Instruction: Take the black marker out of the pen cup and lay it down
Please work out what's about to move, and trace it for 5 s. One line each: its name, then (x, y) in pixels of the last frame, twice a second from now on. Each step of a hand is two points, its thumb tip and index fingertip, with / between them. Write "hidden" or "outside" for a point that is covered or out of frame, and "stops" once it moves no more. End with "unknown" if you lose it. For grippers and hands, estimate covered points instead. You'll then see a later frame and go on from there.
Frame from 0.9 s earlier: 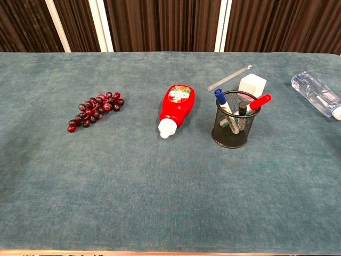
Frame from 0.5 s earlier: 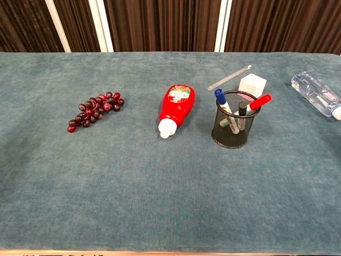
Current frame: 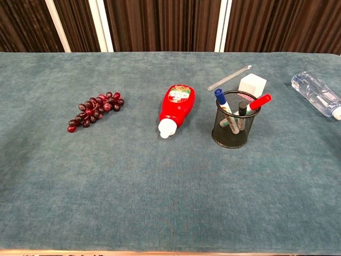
robot hand with orange thumb: outside outside outside (279, 113)/(266, 74) (261, 111)/(250, 88) (252, 113)/(244, 93) (247, 113)/(243, 98) (245, 113)/(242, 100) (244, 113)/(242, 103) (242, 113)/(241, 103) (239, 111)/(240, 102)

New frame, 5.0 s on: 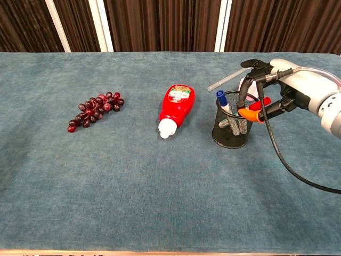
black-capped marker: (242, 117) (249, 95) (278, 52) (305, 54) (287, 83) (272, 97) (269, 108) (267, 121) (259, 146) stops
red-capped marker: (246, 112) (237, 106) (227, 106) (223, 107) stops
robot hand with orange thumb: (239, 111)/(240, 102) (251, 82)/(253, 74) (290, 28)/(289, 23) (321, 29)/(321, 23) (299, 63)/(301, 57) (281, 80)/(282, 74) (276, 99)/(277, 84) (285, 106)/(283, 58) (313, 89)/(307, 31) outside outside

